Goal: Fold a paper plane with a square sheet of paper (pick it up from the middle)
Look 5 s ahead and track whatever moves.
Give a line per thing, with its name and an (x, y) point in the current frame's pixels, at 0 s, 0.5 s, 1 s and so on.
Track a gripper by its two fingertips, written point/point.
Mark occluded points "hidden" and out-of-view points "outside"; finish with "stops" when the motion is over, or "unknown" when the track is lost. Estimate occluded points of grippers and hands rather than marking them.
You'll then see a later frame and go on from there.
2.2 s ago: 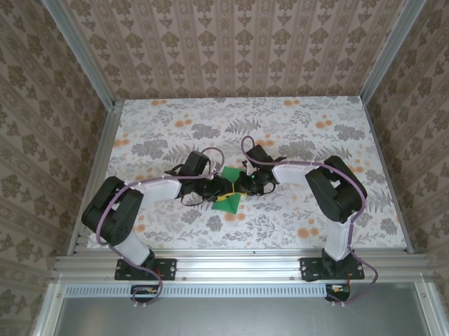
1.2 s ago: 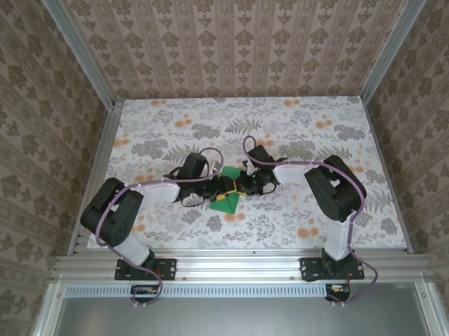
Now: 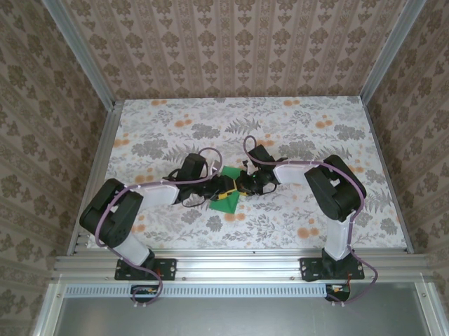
robot's left gripper: (230, 193)/(236, 188) (229, 194)/(233, 192) (228, 195)/(229, 194) (227, 196)/(229, 195) (227, 197)/(229, 196) (227, 197)/(229, 196) (220, 195)/(226, 191) (216, 203)/(220, 201) stops

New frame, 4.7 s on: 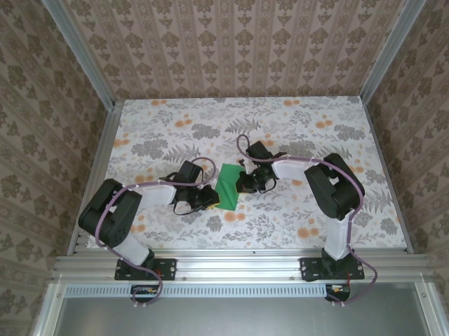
robot's left gripper: (216, 204)/(218, 203) (218, 201)/(221, 199) (230, 195)/(232, 194) (231, 198)/(233, 197) (232, 197)/(233, 197) (232, 196)/(233, 196) (232, 196)/(232, 196) (234, 195)/(234, 195) (233, 195)/(234, 195) (223, 199)/(224, 199) (220, 201)/(220, 201)

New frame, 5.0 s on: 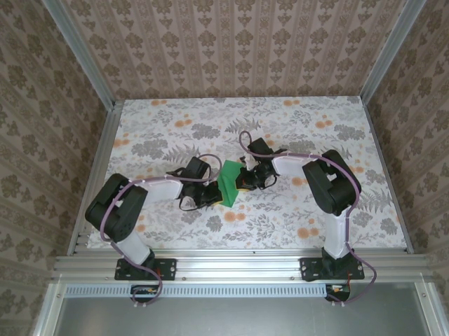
robot's left gripper: (220, 201)/(220, 201) (221, 202)/(221, 202) (221, 202)/(221, 202) (221, 202)/(221, 202) (227, 193)/(227, 193) (233, 196)/(233, 196) (233, 200)/(233, 200) (233, 200)/(233, 200) (234, 201)/(234, 201) (237, 204)/(237, 204) (234, 211)/(234, 210)

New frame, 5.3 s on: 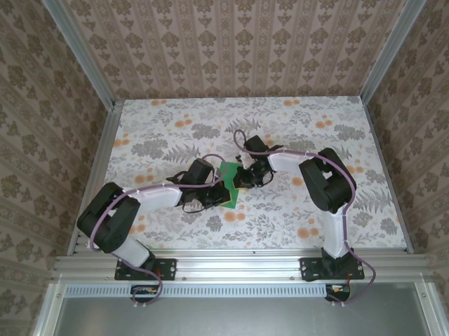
robot's left gripper: (230, 200)/(230, 200) (233, 201)/(233, 201) (233, 202)/(233, 202) (233, 202)/(233, 202) (233, 202)/(233, 202) (233, 202)/(233, 202) (233, 202)/(233, 202) (233, 202)/(233, 202) (232, 201)/(232, 201) (228, 193)/(229, 193) (226, 192)/(226, 191)
robot's right gripper: (235, 188)/(236, 188) (235, 188)/(236, 188) (234, 188)/(237, 188) (240, 178)/(241, 179) (238, 189)/(239, 190) (238, 187)/(239, 188) (236, 191)/(237, 191) stops

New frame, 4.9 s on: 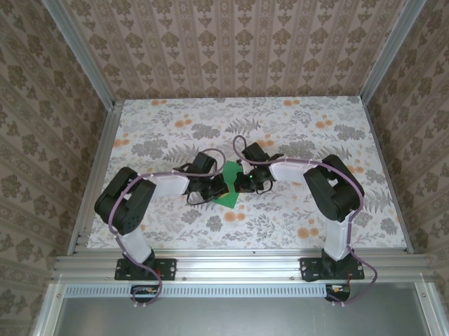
robot's left gripper: (226, 193)/(226, 193) (225, 186)/(226, 185) (221, 183)/(222, 182) (220, 182)/(221, 182) (221, 183)/(221, 182) (221, 182)/(221, 182) (223, 184)/(223, 184) (223, 184)/(223, 184) (223, 184)/(223, 184) (230, 187)/(231, 187) (234, 195)/(234, 195)
robot's right gripper: (237, 191)/(238, 191) (237, 191)/(238, 191) (236, 191)/(237, 191) (236, 191)/(237, 191) (227, 190)/(228, 190) (226, 197)/(226, 197) (233, 203)/(234, 203) (241, 210)/(241, 210) (236, 201)/(236, 201) (238, 204)/(239, 205) (238, 205)/(239, 205)

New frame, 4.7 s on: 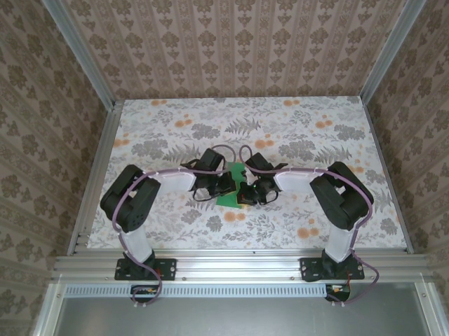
green folded paper: (233, 185) (232, 185) (231, 185) (231, 185) (233, 185) (235, 185) (235, 184) (234, 181) (232, 175) (230, 173) (229, 171)
robot's left gripper: (234, 191)/(234, 190) (233, 195)/(233, 195) (224, 188)/(224, 188) (212, 179)/(212, 179) (197, 174)/(206, 168) (195, 187)/(209, 179) (208, 187)/(225, 179) (221, 188)/(234, 180) (226, 183)/(236, 175) (230, 175)/(235, 170) (228, 174)/(232, 170)
robot's right gripper: (238, 204)/(239, 205) (238, 205)/(239, 205) (239, 205)/(239, 205) (239, 205)/(239, 205) (232, 183)/(243, 184) (237, 187)/(249, 187) (239, 185)/(240, 185) (238, 176)/(238, 177) (235, 168)/(236, 169) stops

